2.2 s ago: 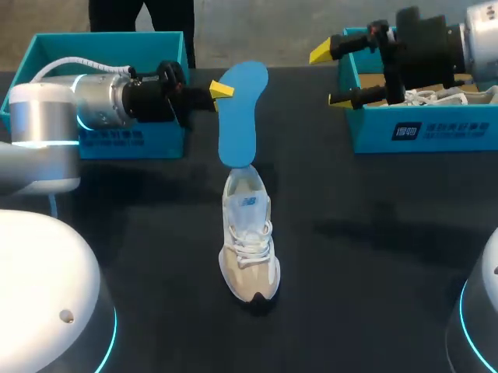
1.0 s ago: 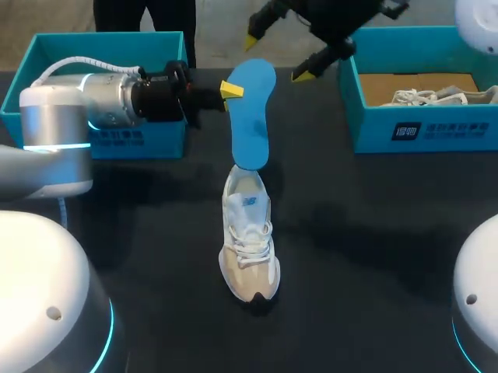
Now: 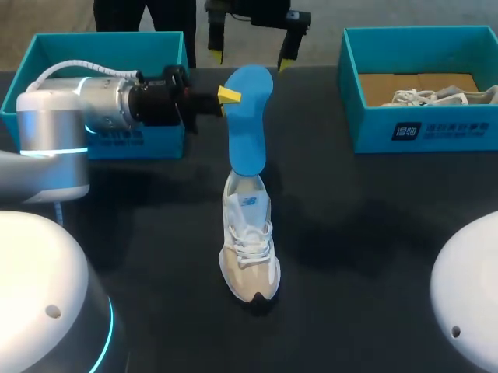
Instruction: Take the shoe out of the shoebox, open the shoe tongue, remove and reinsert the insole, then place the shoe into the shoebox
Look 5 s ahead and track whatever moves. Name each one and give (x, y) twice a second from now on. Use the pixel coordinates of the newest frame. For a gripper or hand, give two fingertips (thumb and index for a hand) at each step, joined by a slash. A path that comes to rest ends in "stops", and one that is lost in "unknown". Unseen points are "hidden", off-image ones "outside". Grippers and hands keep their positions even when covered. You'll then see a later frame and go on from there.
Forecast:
blue and black insole: (247, 119) (246, 119) (246, 120) (245, 120) (245, 120) (245, 120) (245, 120) (245, 120) (245, 120) (246, 119) (244, 103)
human hand: outside outside outside outside outside outside outside outside (68, 11)/(64, 16) (77, 14)/(72, 21) (72, 24)/(65, 29)
robot's right gripper: (222, 62)/(275, 68) (215, 66)/(267, 66) (213, 66)/(264, 66) (213, 67)/(265, 66) (213, 57)/(265, 59) (245, 50)/(295, 60) (270, 52)/(313, 71) (287, 62)/(320, 89) (296, 66)/(317, 100) (299, 74)/(315, 109) (300, 75)/(316, 109)

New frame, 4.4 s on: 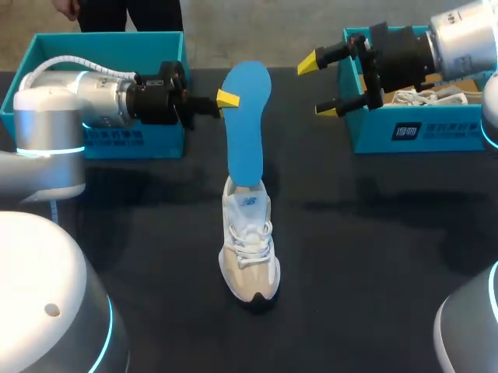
blue and black insole: (246, 122) (244, 106) (242, 93) (240, 90) (238, 87) (237, 80) (238, 83) (242, 87) (252, 87) (258, 87) (258, 89)
human hand: (78, 12)/(73, 19) (73, 22)/(67, 27) (68, 30)/(61, 33) outside outside outside outside outside outside outside outside
robot's left gripper: (238, 103)/(238, 102) (236, 94)/(235, 94) (235, 92)/(235, 93) (231, 86)/(231, 87) (230, 92)/(230, 94) (230, 78)/(230, 81) (231, 82)/(231, 84) (234, 86)/(234, 88) (245, 85)/(245, 87) (250, 84)/(250, 86) (250, 85)/(251, 87)
robot's right gripper: (299, 73)/(315, 108) (300, 75)/(316, 109) (300, 75)/(316, 110) (300, 75)/(316, 110) (300, 75)/(316, 109) (300, 74)/(315, 109) (298, 75)/(313, 110) (282, 78)/(297, 112) (260, 80)/(274, 115) (257, 88)/(263, 104) (254, 94)/(256, 100)

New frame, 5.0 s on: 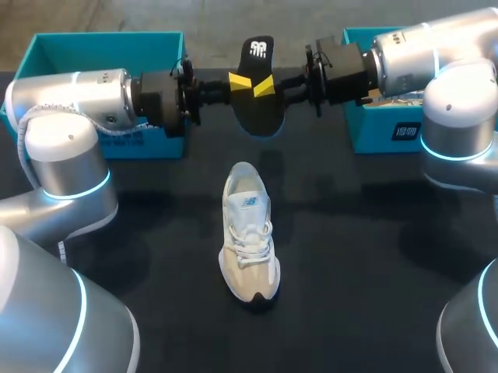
blue and black insole: (258, 89) (260, 82) (261, 76) (248, 67) (246, 65) (243, 68) (236, 81) (233, 103) (230, 113) (233, 118) (237, 130)
robot's left gripper: (250, 85)/(251, 87) (245, 83)/(247, 102) (219, 97)/(215, 128) (208, 109)/(199, 136) (208, 108)/(199, 135) (200, 117)/(184, 153) (197, 124)/(175, 160) (192, 151)/(171, 188) (189, 154)/(171, 192) (192, 152)/(176, 189) (191, 153)/(177, 191)
robot's right gripper: (254, 94)/(256, 100) (257, 96)/(258, 97) (260, 91)/(260, 92) (249, 89)/(249, 89) (248, 88)/(248, 88) (245, 90)/(245, 90) (237, 106)/(236, 106) (233, 126)/(233, 125) (230, 135)/(230, 135) (233, 141)/(233, 140) (238, 151)/(238, 151)

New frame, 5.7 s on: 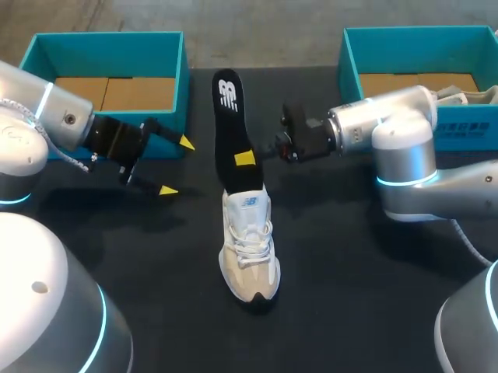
blue and black insole: (237, 139) (233, 145) (234, 153) (236, 160) (237, 167) (239, 167) (239, 167) (241, 173) (242, 175) (243, 177) (244, 184)
robot's left gripper: (191, 151)/(177, 189) (192, 152)/(177, 190) (199, 150)/(183, 187) (201, 152)/(185, 189) (201, 154)/(185, 190) (200, 154)/(183, 191) (201, 155)/(184, 192) stops
robot's right gripper: (235, 160)/(235, 160) (232, 167)/(232, 166) (231, 173)/(231, 172) (235, 181)/(235, 181) (237, 190)/(237, 190) (235, 189)/(235, 188) (234, 180)/(234, 179) (239, 188)/(239, 188) (240, 191)/(240, 190) (238, 183)/(239, 182) (239, 190)/(239, 190)

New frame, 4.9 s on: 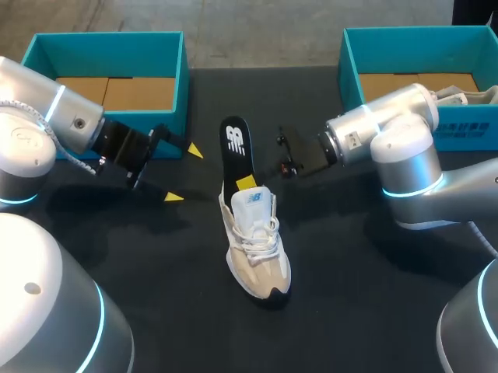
blue and black insole: (244, 183) (247, 192) (246, 194) (245, 198) (245, 205) (247, 204) (247, 208) (247, 215) (247, 214) (247, 216) (247, 219)
robot's right gripper: (238, 187)/(238, 187) (243, 197)/(243, 197) (240, 185)/(241, 184) (238, 194)/(238, 194) (238, 198)/(238, 198) (237, 186)/(238, 185) (237, 190)/(237, 190) (237, 198)/(237, 198) (235, 193)/(235, 193) (234, 196)/(235, 197) (238, 200)/(238, 200)

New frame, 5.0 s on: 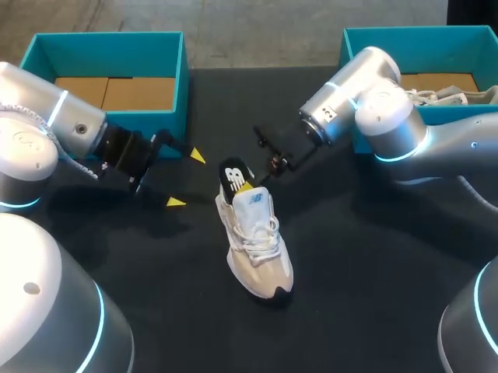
blue and black insole: (247, 219) (248, 218) (249, 216) (248, 219) (249, 224) (249, 223) (249, 223) (250, 226) stops
robot's right gripper: (238, 200)/(238, 200) (233, 198)/(234, 198) (237, 203)/(237, 203) (237, 207)/(237, 207) (238, 216)/(238, 217) (233, 206)/(235, 208) (235, 195)/(237, 196) (238, 204)/(238, 204) (238, 205)/(240, 206) (237, 196)/(240, 196) (240, 191)/(241, 191)

